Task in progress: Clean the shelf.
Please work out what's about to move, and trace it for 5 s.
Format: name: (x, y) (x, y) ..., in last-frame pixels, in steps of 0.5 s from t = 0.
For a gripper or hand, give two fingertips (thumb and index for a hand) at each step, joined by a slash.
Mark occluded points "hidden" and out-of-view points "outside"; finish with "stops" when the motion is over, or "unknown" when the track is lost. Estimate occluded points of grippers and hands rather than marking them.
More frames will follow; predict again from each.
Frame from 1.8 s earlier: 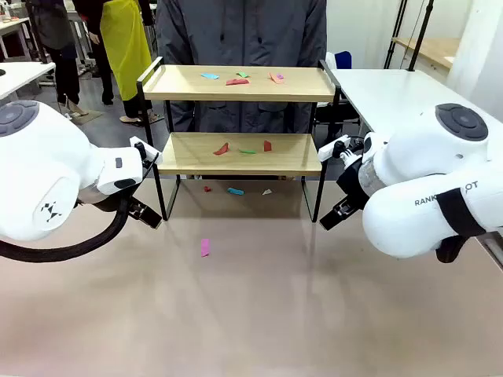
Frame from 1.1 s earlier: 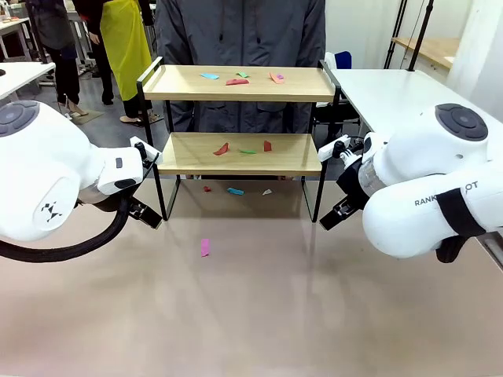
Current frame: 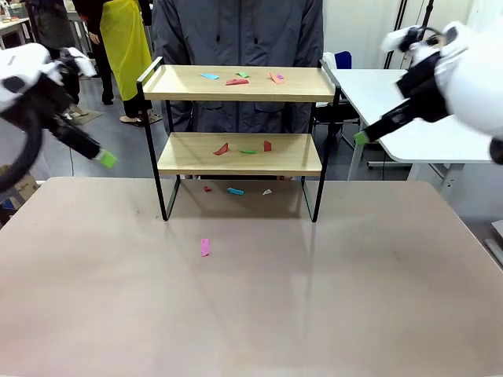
robot's left gripper: (112, 163)/(98, 147) (56, 159)/(61, 146) (58, 166)/(63, 153) (54, 167)/(60, 153) (49, 161)/(54, 148) (42, 159)/(51, 141) stops
robot's right gripper: (386, 123)/(358, 138) (445, 133)/(430, 146) (448, 147)/(437, 157) (448, 148)/(436, 157) (454, 139)/(448, 149) (458, 134)/(457, 144) (463, 130)/(461, 140) stops

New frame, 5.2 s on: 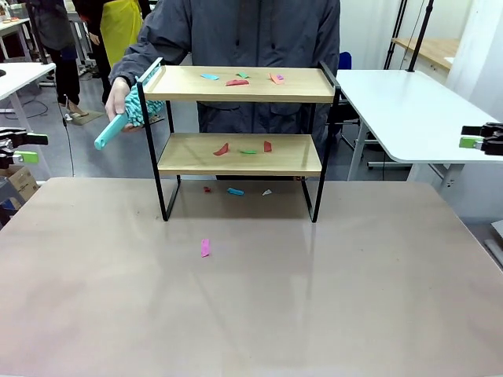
turquoise microfiber duster: (130, 109) (135, 101) (127, 98) (126, 98) (125, 98) (124, 97) (125, 98) (125, 98) (126, 99) (131, 100) (126, 103)
human hand on the left: (121, 112)/(113, 122) (124, 108)/(117, 118) (118, 104)/(110, 115) (116, 105)/(108, 116) (114, 105)/(106, 116) (112, 105)/(104, 116) (112, 106)/(105, 116) (112, 106)/(104, 116) (112, 107)/(105, 117) (114, 108)/(110, 119) (99, 104)/(112, 126)
robot's left gripper: (38, 158)/(48, 140) (37, 157)/(47, 139) (1, 100)/(9, 81) (27, 80)/(14, 71) (88, 110)/(63, 99) (81, 104)/(56, 92) (115, 126)/(80, 115) (113, 138)/(94, 132) (106, 137)/(101, 135) (102, 134)/(97, 133) (101, 134)/(96, 133)

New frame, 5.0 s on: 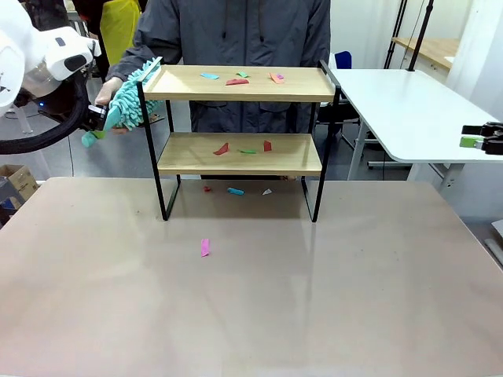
turquoise microfiber duster: (126, 103) (127, 107) (94, 113) (60, 148) (67, 195) (80, 234) (80, 233) (80, 233) (80, 232) (80, 232) (87, 223)
human hand on the left: (99, 104)/(112, 126) (183, 139)/(177, 149) outside outside outside outside outside outside (227, 59)/(221, 62) (228, 64)/(221, 68) (228, 64)/(221, 68)
robot's left gripper: (101, 134)/(96, 133) (104, 135)/(99, 134) (42, 133)/(37, 131) outside outside outside outside stops

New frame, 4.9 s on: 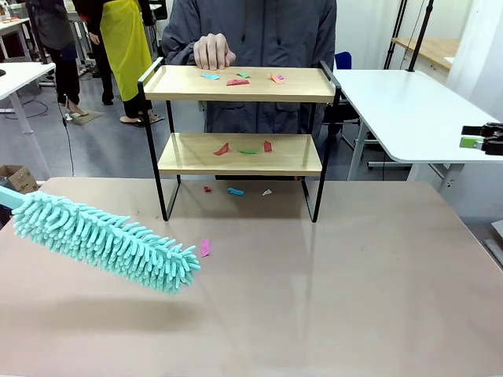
turquoise microfiber duster: (80, 232) (114, 187) (193, 46) (233, 20) (242, 15) (267, 25) (288, 27) (309, 33) (317, 49) (315, 64) (313, 80)
robot's left gripper: outside outside (57, 10)/(58, 8) outside outside (223, 18)/(214, 16) (291, 40)/(281, 39) (323, 50)/(314, 51) (338, 78)/(329, 79) (338, 108)/(330, 109) (331, 109)/(323, 110)

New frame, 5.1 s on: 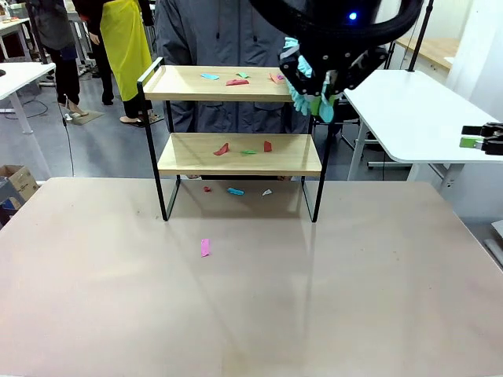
turquoise microfiber duster: (309, 79) (254, 75) (187, 70) (144, 54) (141, 53) (181, 21) (211, 64) (182, 177) (156, 235) (150, 241) (148, 243)
blue paper scrap: (210, 76) (210, 76) hidden (165, 187) (163, 188) (163, 188) (163, 188) hidden (163, 188) stops
long red paper scrap: (237, 82) (237, 82) hidden (169, 156) (169, 156) (169, 156) (169, 156) hidden (169, 156) stops
green paper scrap: (243, 75) (237, 75) hidden (144, 207) (144, 207) (144, 207) (144, 207) (144, 207) hidden (144, 207) (144, 207)
orange paper scrap: (276, 79) (234, 79) (156, 121) (82, 213) (65, 232) stops
tiny pink paper scrap: (280, 76) hidden hidden (138, 203) stops
robot's left gripper: (325, 108)/(316, 109) (264, 102)/(255, 101) (176, 103)/(168, 101) (125, 73)/(116, 69) (134, 75)/(125, 72) (148, 21)/(139, 21) (122, 69)/(118, 68) (81, 156)/(82, 151) (55, 213)/(57, 207) (54, 218)/(55, 212) (52, 221)/(54, 215)

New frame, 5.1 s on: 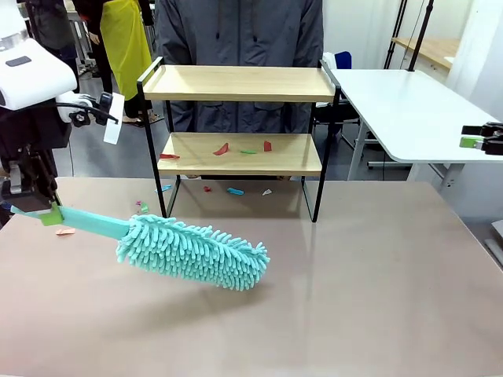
turquoise microfiber duster: (148, 243) (148, 243) (148, 243) (148, 243) (148, 243) (150, 242) (189, 229) (232, 211) (255, 219) (271, 221) (282, 227)
human hand on the right: outside (231, 145)/(232, 159) (209, 146)/(209, 160) (205, 161)/(206, 174) (200, 175)/(203, 188) (201, 175)/(204, 188) (201, 175)/(204, 188) outside outside outside outside
robot's left gripper: (52, 220)/(54, 215) (52, 220)/(54, 214) (52, 220)/(54, 214) (52, 220)/(54, 214) (52, 220)/(54, 214) (54, 220)/(56, 214) (111, 229)/(108, 224) (192, 235)/(184, 231) (224, 245)/(216, 241) (249, 253)/(242, 251) (288, 262)/(281, 261)

